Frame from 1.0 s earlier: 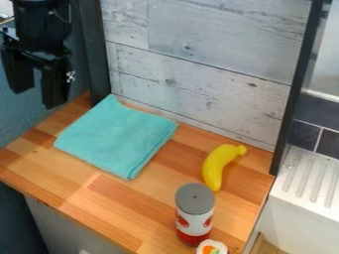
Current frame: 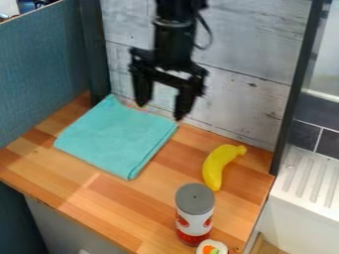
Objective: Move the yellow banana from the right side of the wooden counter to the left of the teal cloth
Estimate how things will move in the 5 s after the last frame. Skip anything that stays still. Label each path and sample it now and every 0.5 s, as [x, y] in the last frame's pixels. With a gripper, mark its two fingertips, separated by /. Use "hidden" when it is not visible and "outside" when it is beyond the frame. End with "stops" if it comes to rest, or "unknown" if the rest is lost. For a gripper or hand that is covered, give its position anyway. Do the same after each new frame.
yellow toy banana: [218, 163] [218, 163] [218, 163] [219, 163] [205, 158] [165, 145] [118, 143] [74, 146] [54, 161] [47, 169] [47, 176]
black robot gripper: [142, 104]/[179, 119] [183, 126]/[217, 140] [196, 147]/[229, 162] [202, 164]/[232, 179] [192, 160]/[215, 171] [150, 146]/[177, 158] [101, 149]/[131, 152] [56, 159]/[88, 151] [37, 175]/[66, 162] [32, 185]/[58, 169] [32, 192]/[56, 175]

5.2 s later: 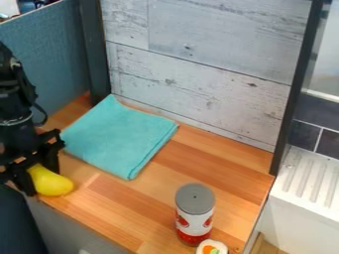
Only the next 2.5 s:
yellow toy banana: [47, 179] [47, 176] [48, 173] stops
black robot gripper: [32, 195]/[55, 178] [31, 175]/[59, 157] [30, 154]/[63, 136] [36, 133]/[77, 118] [77, 127]/[122, 134] [99, 128]/[137, 150]

